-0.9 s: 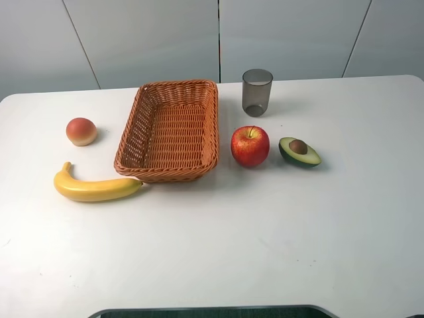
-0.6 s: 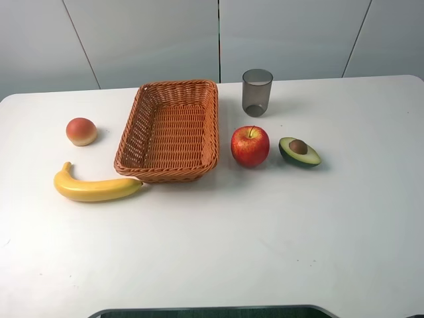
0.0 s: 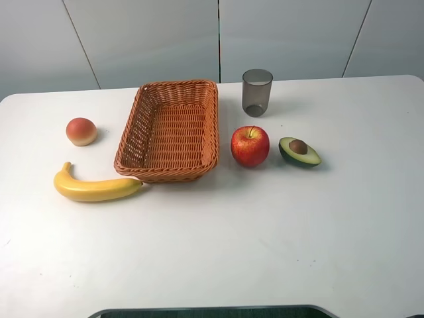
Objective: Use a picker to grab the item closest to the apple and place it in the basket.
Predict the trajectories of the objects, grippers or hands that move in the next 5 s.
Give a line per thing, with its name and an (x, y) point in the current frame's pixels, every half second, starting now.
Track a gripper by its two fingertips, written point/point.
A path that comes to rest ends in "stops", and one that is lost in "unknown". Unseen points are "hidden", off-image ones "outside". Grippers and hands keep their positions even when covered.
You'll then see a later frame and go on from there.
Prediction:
halved avocado with pit: (300, 152) (300, 152) (300, 152) (300, 152) (300, 152) (300, 152) (300, 152) (300, 152) (300, 152) (297, 140) (291, 117)
black robot gripper: outside outside outside outside (315, 155)/(342, 147) (307, 153)/(331, 144) (291, 159)/(313, 147) (287, 167)/(308, 150) (289, 166)/(306, 150) (284, 151)/(302, 136) (273, 126)/(296, 111)

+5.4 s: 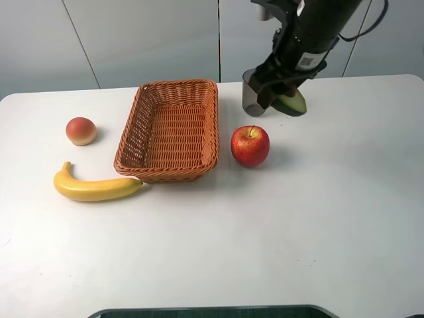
halved avocado with pit: (286, 100) (226, 93) (194, 108) (182, 120) (178, 121) (178, 125) stops
black robot gripper: (266, 107)/(291, 92) (207, 97)/(231, 85) (177, 111)/(199, 102) (166, 124)/(194, 111) (173, 116)/(215, 98) (199, 88)/(246, 71) (306, 98)/(353, 85) (377, 105)/(423, 95) outside outside outside

